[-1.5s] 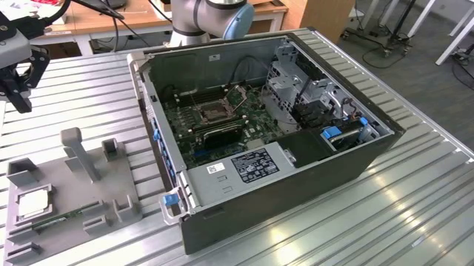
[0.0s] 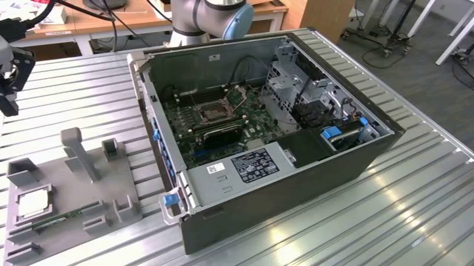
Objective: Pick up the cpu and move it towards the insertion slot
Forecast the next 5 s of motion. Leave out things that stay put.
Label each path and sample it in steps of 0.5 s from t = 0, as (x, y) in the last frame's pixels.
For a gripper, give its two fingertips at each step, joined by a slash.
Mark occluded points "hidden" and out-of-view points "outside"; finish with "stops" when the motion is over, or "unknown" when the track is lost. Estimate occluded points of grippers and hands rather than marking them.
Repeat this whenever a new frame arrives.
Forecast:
gripper: (66, 151)/(66, 151) (61, 152)/(61, 153) (56, 154)/(56, 154) (52, 155)/(51, 155) (47, 157)/(47, 157) (44, 158)/(44, 158) (44, 158)/(44, 158) (44, 160)/(44, 160) (44, 163)/(44, 163) (44, 165)/(44, 165) (44, 169)/(44, 170)

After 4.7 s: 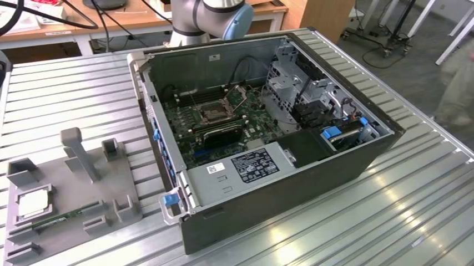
gripper: (44, 167)/(44, 167) (44, 172)/(44, 172) (45, 176)/(44, 177) (45, 179)/(45, 179) (46, 181)/(46, 181) (46, 181)/(46, 181) (47, 182)/(47, 182) (49, 184)/(48, 184) (51, 187)/(51, 187) (53, 190)/(53, 190) (55, 192)/(55, 192)

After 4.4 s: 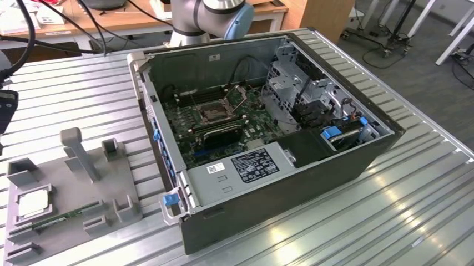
gripper: (53, 189)/(52, 189) (55, 192)/(54, 192) (55, 192)/(55, 192) (55, 193)/(55, 193) (54, 194)/(54, 194) (54, 194)/(53, 194) (54, 195)/(54, 195) (56, 197)/(56, 198) (58, 199)/(57, 199) stops

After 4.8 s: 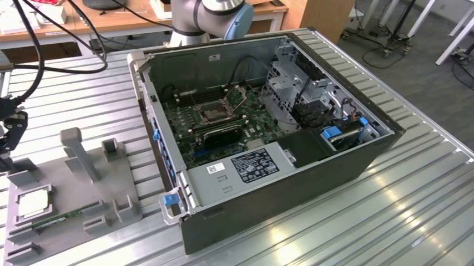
gripper: (57, 200)/(57, 201) (58, 202)/(58, 203) (60, 204)/(59, 204) (60, 205)/(60, 205) (60, 205)/(60, 205) (61, 206)/(60, 206) (61, 206)/(60, 206) (61, 207)/(61, 207) (61, 209)/(61, 209) (61, 211)/(61, 211) (61, 213)/(61, 213)

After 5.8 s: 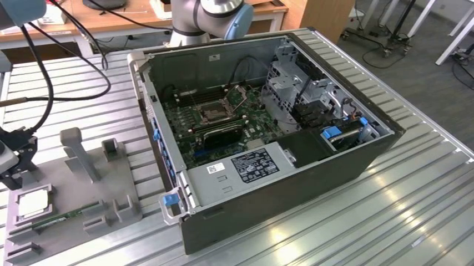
gripper: (62, 215)/(62, 216) (63, 217)/(63, 217) (64, 218)/(63, 218) (64, 220)/(64, 220) (64, 221)/(64, 221) (64, 221)/(64, 221) (64, 221)/(64, 221) (67, 220)/(60, 223) (73, 218)/(55, 224) (78, 216)/(49, 226) (80, 215)/(46, 226)

